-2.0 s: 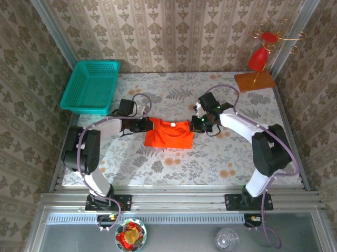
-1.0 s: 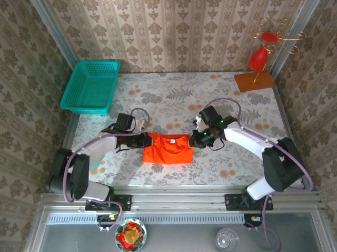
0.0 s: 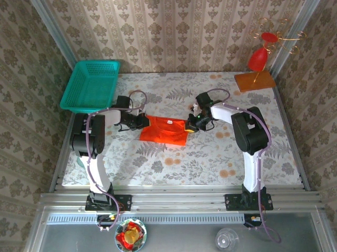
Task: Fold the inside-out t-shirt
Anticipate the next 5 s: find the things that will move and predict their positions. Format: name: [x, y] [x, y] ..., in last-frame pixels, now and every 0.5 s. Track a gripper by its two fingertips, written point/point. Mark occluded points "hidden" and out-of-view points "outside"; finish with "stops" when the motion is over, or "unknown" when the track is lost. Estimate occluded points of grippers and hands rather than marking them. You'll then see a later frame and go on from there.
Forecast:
robot's left gripper: [150, 125]/[150, 125] [149, 126]/[149, 125] [146, 123]/[146, 123] [147, 124]/[147, 124] [141, 122]/[146, 121] [148, 120]/[149, 120] [157, 134]/[157, 134] [154, 125]/[154, 125] [150, 115]/[150, 115] stops
robot's right gripper: [186, 131]/[186, 131] [181, 124]/[181, 124] [182, 125]/[182, 125] [187, 124]/[187, 125] [190, 121]/[194, 123] [171, 129]/[172, 130] [166, 136]/[166, 136] [169, 127]/[169, 127] [174, 113]/[175, 113] [176, 115]/[179, 116] [182, 123]/[188, 125]

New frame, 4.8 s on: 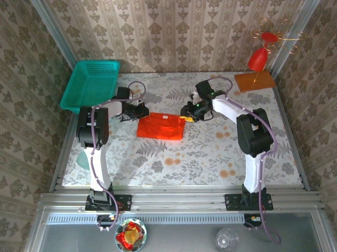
orange t-shirt: [161, 127] [161, 127] [160, 127] [160, 127] [177, 125] [210, 119] [232, 115] [246, 111] [251, 110] stops
robot's left gripper: [149, 114]/[150, 114] [149, 114]/[150, 114] [150, 114]/[150, 114] [150, 114]/[150, 114] [143, 112]/[147, 111] [141, 122]/[145, 120] [140, 127]/[145, 126] [138, 128]/[143, 126] [133, 127]/[139, 126] [116, 127]/[133, 125] [101, 122]/[120, 120]
robot's right gripper: [181, 117]/[186, 119] [178, 127]/[185, 130] [174, 127]/[178, 129] [176, 128]/[178, 129] [189, 127]/[190, 127] [227, 114]/[229, 114] [263, 106]/[264, 106] [265, 107]/[270, 106] [269, 107]/[281, 107] [250, 116]/[270, 120] [236, 122]/[254, 126]

